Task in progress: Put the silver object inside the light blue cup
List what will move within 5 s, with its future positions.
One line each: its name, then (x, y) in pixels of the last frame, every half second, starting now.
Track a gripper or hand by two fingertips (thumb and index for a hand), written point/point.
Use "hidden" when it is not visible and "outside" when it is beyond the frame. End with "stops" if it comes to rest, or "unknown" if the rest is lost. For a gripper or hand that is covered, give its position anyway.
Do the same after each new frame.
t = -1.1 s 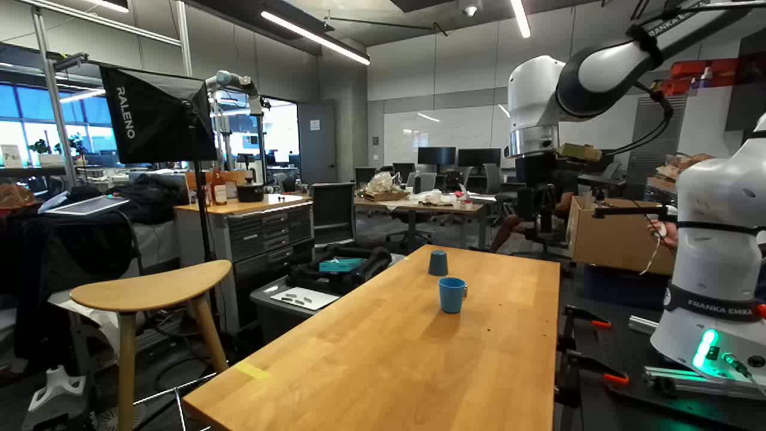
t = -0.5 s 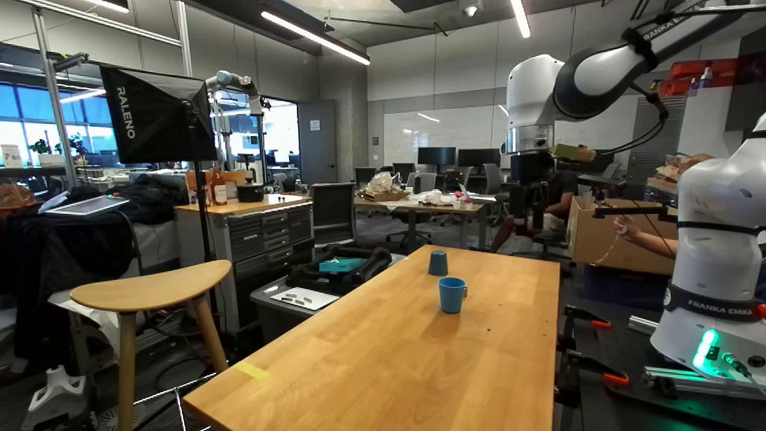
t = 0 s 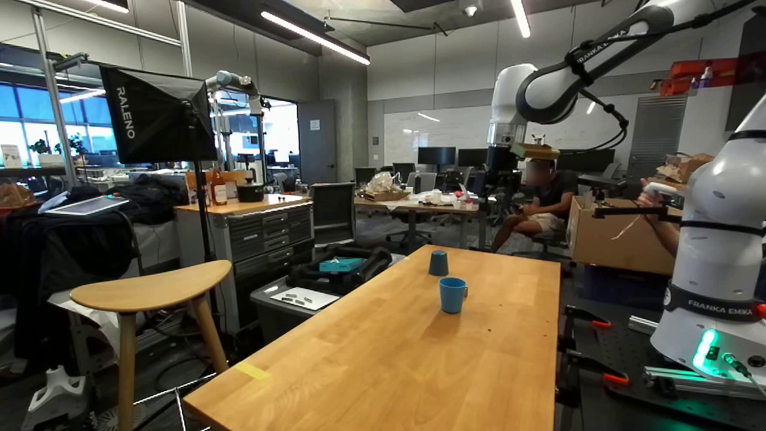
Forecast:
small silver object: (462, 291) (462, 291) (462, 291) (462, 291) (462, 291) (462, 291) (461, 286) (459, 265) (455, 250) (452, 262) (451, 276)
human hand: (646, 182)/(640, 195) (631, 208)/(624, 218) (616, 234)/(607, 241) (602, 259)/(591, 262) (606, 261)/(594, 264) (621, 256)/(609, 260) (629, 235)/(617, 239) (627, 204)/(615, 209) (611, 217)/(600, 222) (602, 231)/(592, 236) (601, 236)/(590, 242)
gripper: (505, 209)/(484, 212) (499, 236)/(475, 240) (483, 255)/(456, 258) (478, 269)/(452, 273) (472, 285)/(446, 290) (467, 292)/(448, 296) (466, 293)/(457, 295) (463, 264)/(454, 265) (458, 252)/(449, 253) (458, 265)/(449, 267) (457, 279)/(448, 281)

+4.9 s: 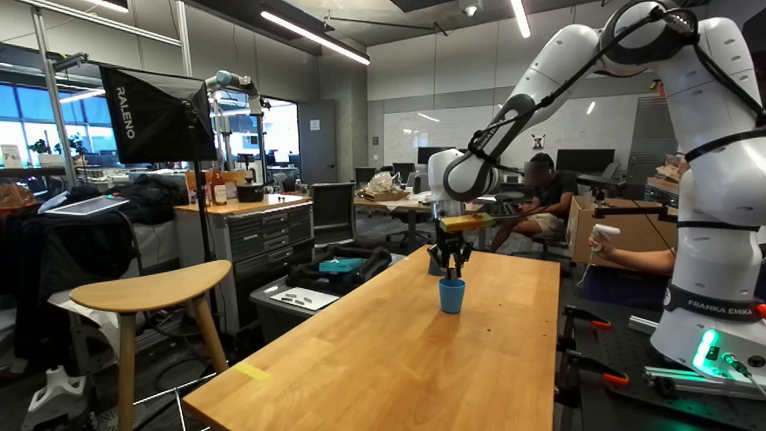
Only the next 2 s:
human hand: (601, 235)/(590, 241) (601, 241)/(589, 245) (603, 240)/(592, 245) (608, 224)/(597, 229) (630, 191)/(618, 197)
gripper: (458, 277)/(449, 279) (455, 283)/(446, 286) (460, 290)/(448, 294) (454, 286)/(444, 289) (446, 265)/(444, 265)

